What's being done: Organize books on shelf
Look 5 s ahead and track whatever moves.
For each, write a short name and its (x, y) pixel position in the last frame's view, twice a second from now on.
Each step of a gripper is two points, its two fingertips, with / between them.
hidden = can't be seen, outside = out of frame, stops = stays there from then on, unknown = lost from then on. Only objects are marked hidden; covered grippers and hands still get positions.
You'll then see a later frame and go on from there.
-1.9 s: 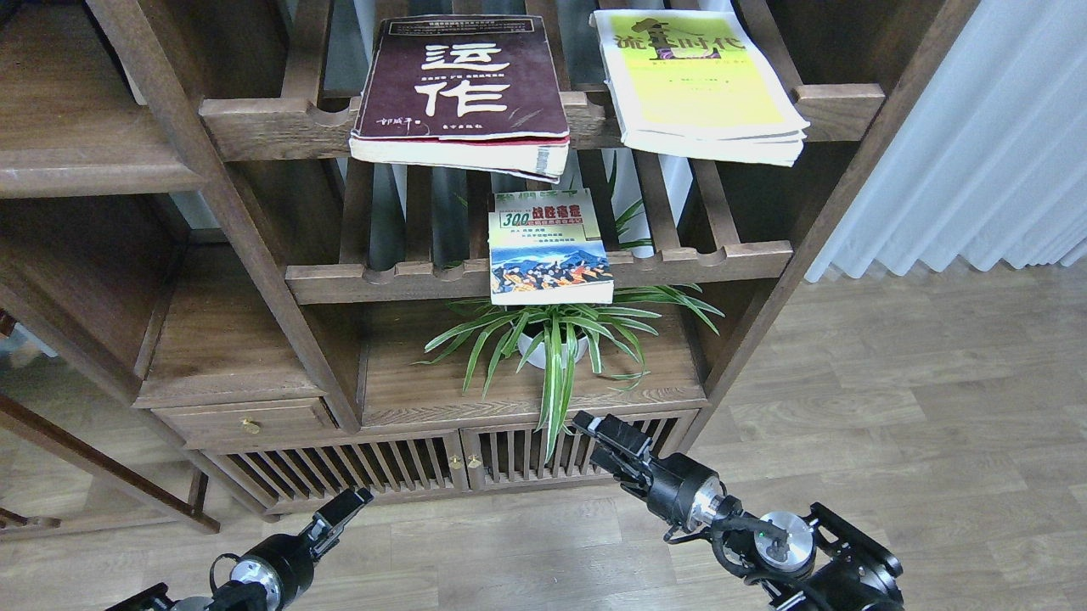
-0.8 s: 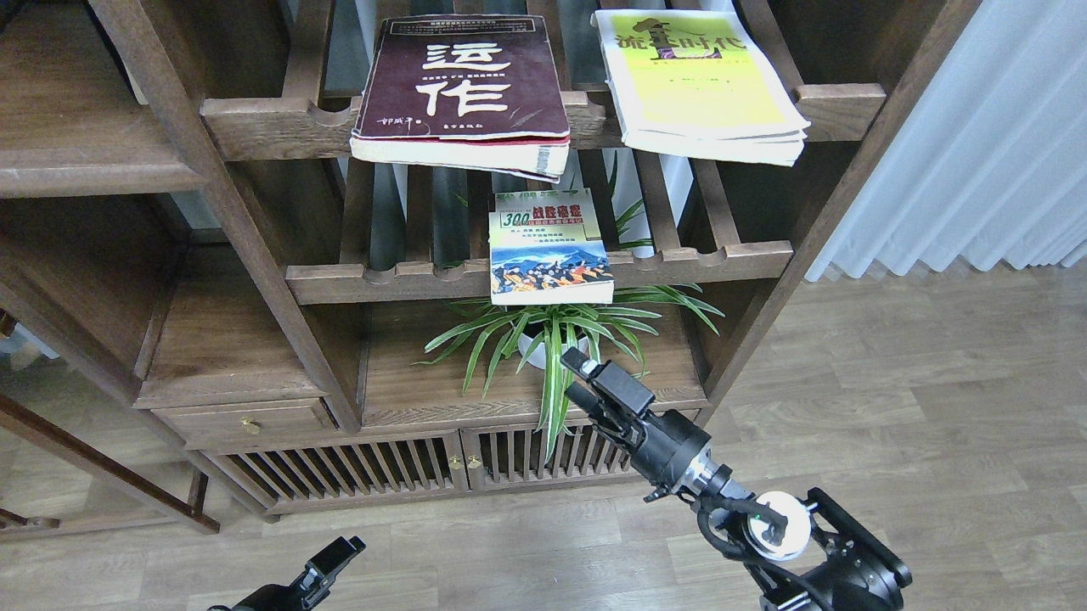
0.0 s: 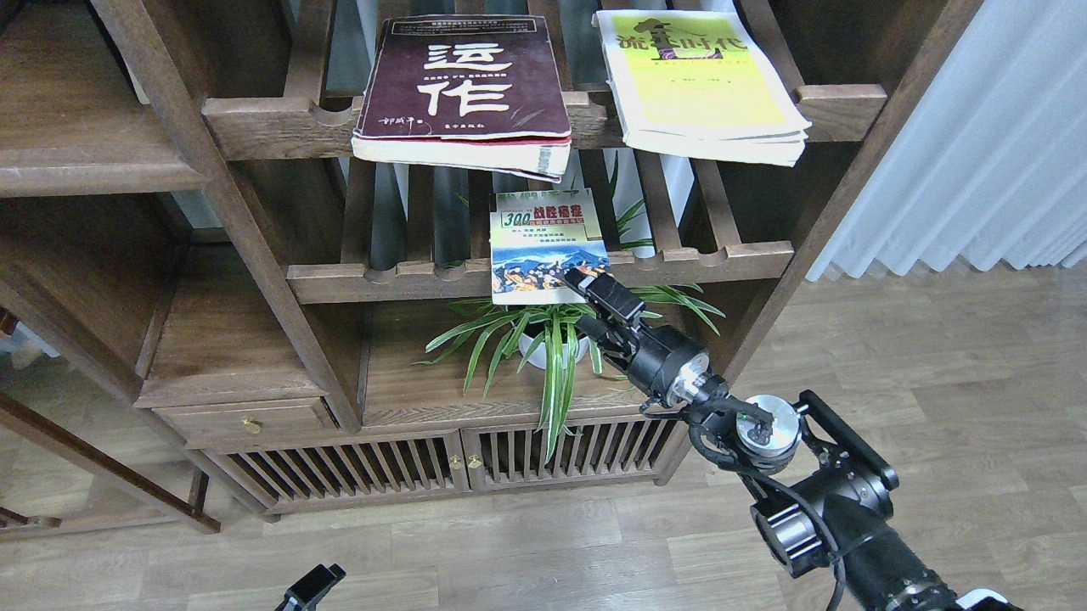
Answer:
white and blue illustrated book: (550, 248) (550, 248) (550, 248) (550, 248) (552, 245) (560, 233) (558, 220) (539, 213) (484, 265) (480, 376) (499, 413)
robot's left gripper: (308, 579)/outside (302, 584)/outside (302, 587)/outside (294, 595)/outside (279, 600)/outside (280, 597)/outside (279, 597)/outside (269, 591)/outside (305, 535)/(352, 578) (406, 473)/(454, 520) (434, 465)/(484, 513)
robot's right gripper: (600, 278)/(550, 323) (611, 277)/(566, 324) (612, 258)/(568, 302) (564, 258)/(537, 291) (552, 274)/(535, 296) (591, 258)/(555, 303) (580, 239)/(564, 258) (555, 234)/(554, 235) (509, 325)/(507, 328) (513, 427)/(511, 429) (530, 447)/(529, 449)

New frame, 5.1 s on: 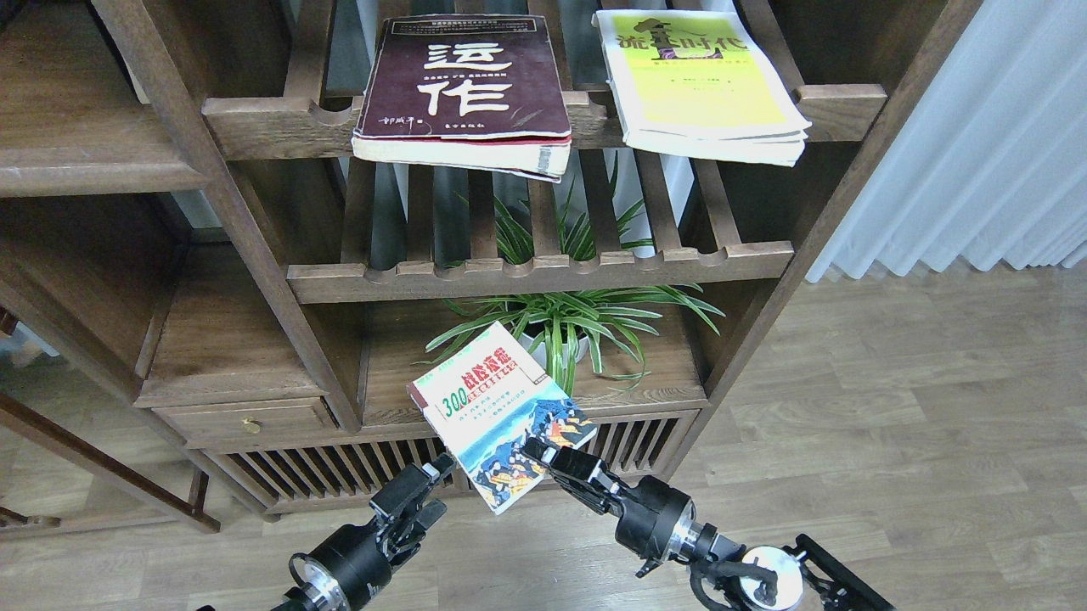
white and blue illustrated book: (501, 416) (494, 423) (489, 417) (493, 412) (507, 420) (413, 443) (210, 422) (63, 301) hidden hidden (3, 81)
robot's left gripper: (434, 460)/(486, 508) (458, 420)/(513, 463) (470, 401)/(505, 426) (489, 387)/(490, 388) (508, 393)/(508, 393) (380, 421)/(380, 421) (212, 394)/(212, 394) (33, 251)/(33, 251) outside outside outside
robot's right gripper: (530, 448)/(529, 450) (521, 456)/(520, 458) (518, 450)/(516, 452) (513, 459)/(511, 462) (544, 424)/(507, 489) (565, 423)/(529, 484) (575, 428)/(540, 487) stops

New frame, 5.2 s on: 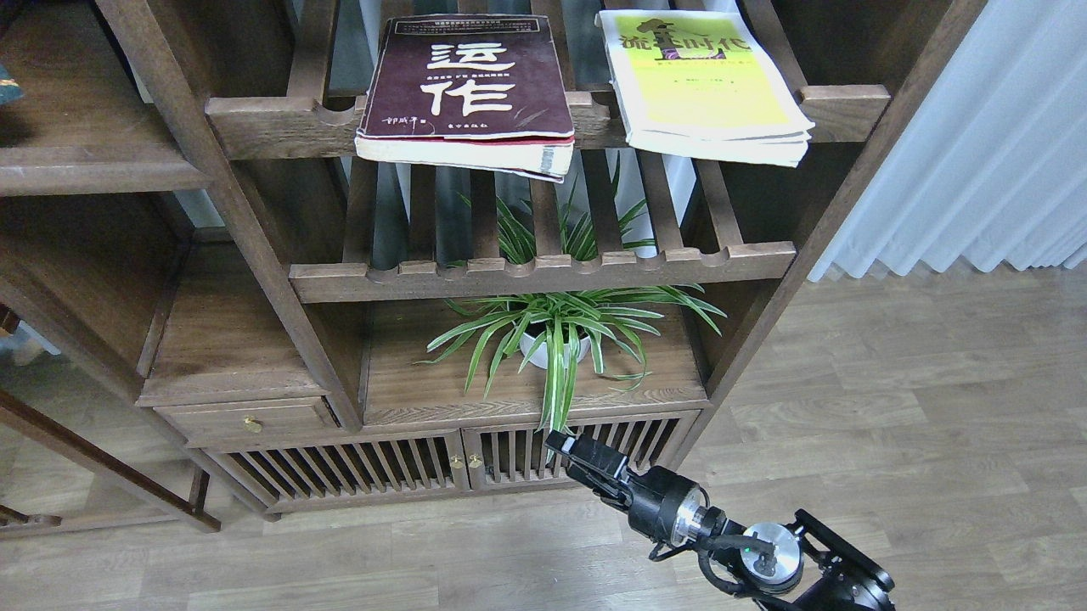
white and blue illustrated book: (3, 81) (15, 35) (25, 15) (34, 27) (45, 43) (47, 49) (47, 61) (46, 73) stops
robot's left gripper: outside outside outside outside outside outside outside outside outside (174, 336)/(202, 410) (315, 429)/(345, 492)
robot's right gripper: (580, 428)/(544, 486) (581, 432)/(545, 489) (582, 433)/(546, 490) (584, 439)/(547, 496) (585, 440)/(548, 497) (586, 441)/(550, 497) (589, 445)/(553, 501) (591, 447)/(554, 503) (604, 422)/(564, 474) (607, 320)/(556, 369) (702, 228)/(637, 275)

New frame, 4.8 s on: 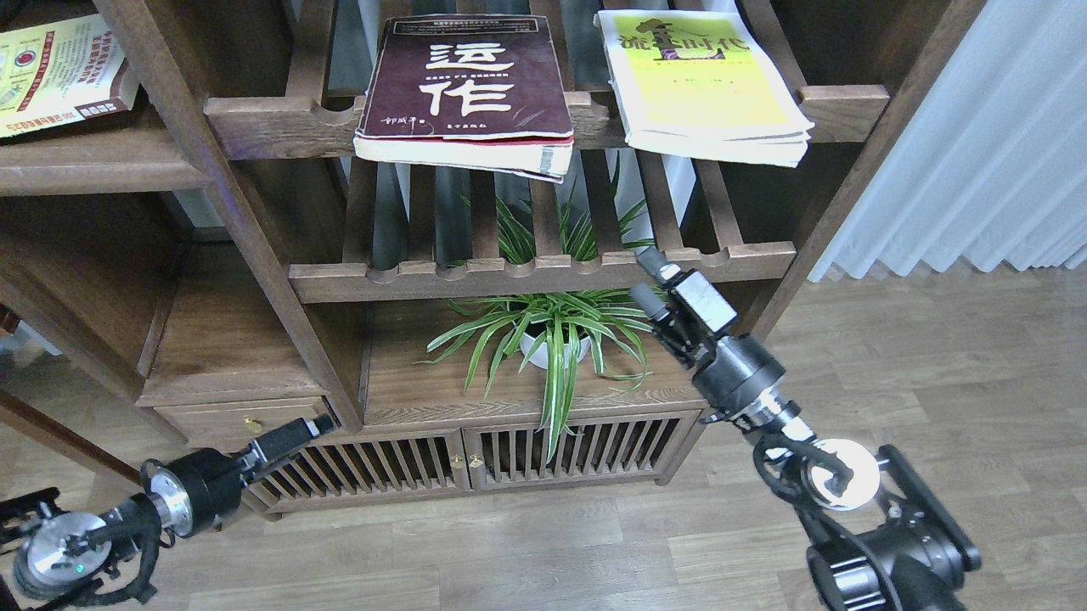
yellow-green book: (700, 85) (700, 85) (700, 84) (700, 77) (717, 55) (739, 122) (608, 425) (531, 508) (527, 467) (530, 463) (524, 451)
robot's left gripper: (306, 409)/(337, 471) (313, 437)/(343, 499) (290, 465)/(320, 527) (283, 474)/(314, 535) (275, 488)/(306, 550) (291, 512)/(321, 575) (339, 514)/(373, 575) (338, 520)/(375, 577) (411, 489)/(453, 548) (469, 475)/(517, 534) (506, 450)/(562, 497)
robot's right gripper: (662, 250)/(601, 297) (727, 196)/(658, 242) (720, 111)/(645, 162) (705, 90)/(659, 118) (724, 71)/(723, 72) (762, 175)/(759, 177) (638, 437)/(636, 438) (540, 520)/(538, 521) (542, 473)/(540, 475) (543, 474)/(541, 476) (536, 464)/(535, 465)

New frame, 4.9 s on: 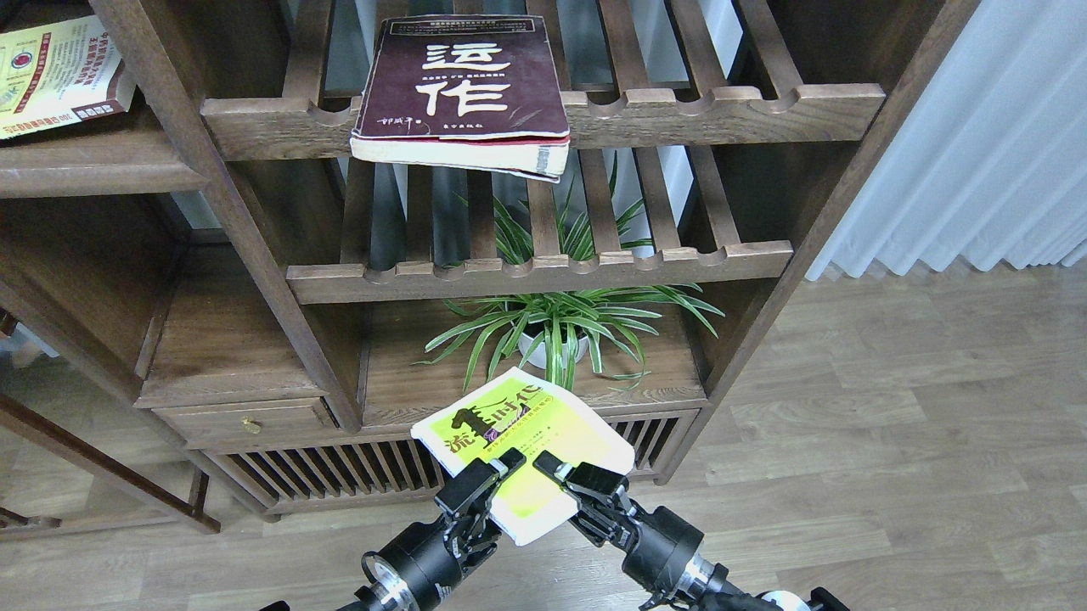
yellow-green book: (523, 453) (529, 442) (535, 432) (541, 428) (386, 450) (221, 431) (98, 310) (10, 144) hidden hidden (3, 122)
robot's left gripper: (507, 458)/(561, 509) (493, 406)/(543, 442) (529, 414)/(532, 416) (519, 414)/(519, 414) (390, 443)/(390, 443) (221, 434)/(221, 435) (76, 301)/(76, 301) outside outside outside outside
robot's right gripper: (537, 466)/(535, 467) (530, 462)/(529, 464) (524, 469)/(523, 470) (538, 458)/(495, 523) (555, 459)/(514, 519) (559, 443)/(519, 502) (566, 445)/(527, 503) (567, 437)/(527, 494) (566, 442)/(527, 499) (567, 450)/(527, 508) (567, 458)/(528, 516)

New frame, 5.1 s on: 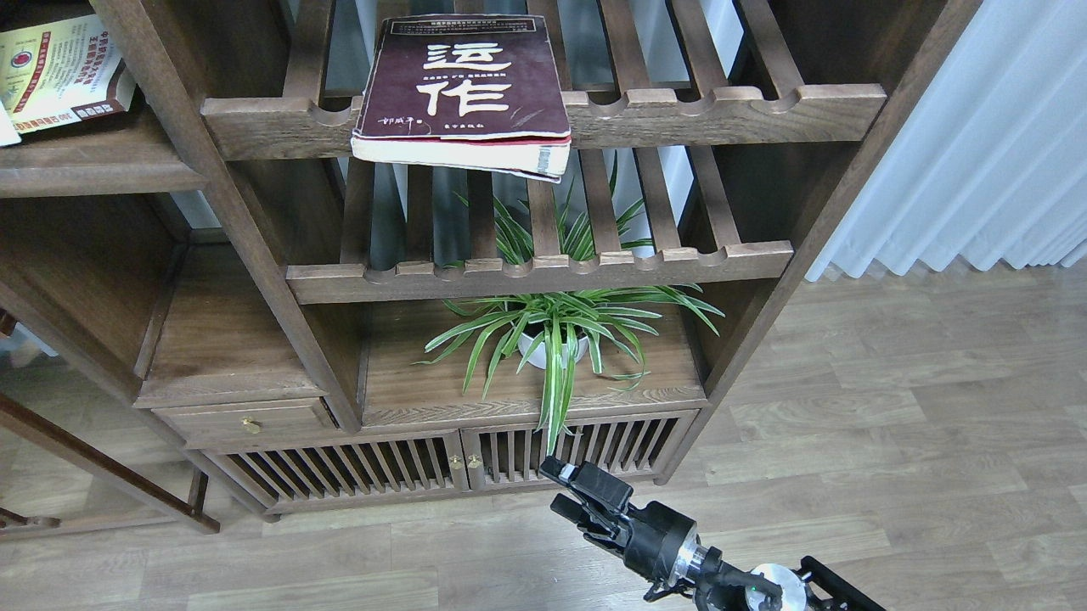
yellow-green book: (3, 122) (23, 26) (24, 4) (24, 3) (25, 42) (20, 47) (24, 36) stops
robot's left gripper: outside outside outside outside outside outside outside outside (23, 192)/(27, 286) (250, 402)/(264, 477) (380, 492)/(409, 556)
robot's right gripper: (568, 460)/(529, 518) (570, 465)/(530, 523) (572, 471)/(532, 529) (573, 477)/(533, 534) (575, 488)/(535, 545) (574, 491)/(534, 548) (575, 490)/(535, 547) (578, 486)/(538, 542) (582, 482)/(541, 536) (573, 427)/(529, 481) (567, 278)/(513, 336)

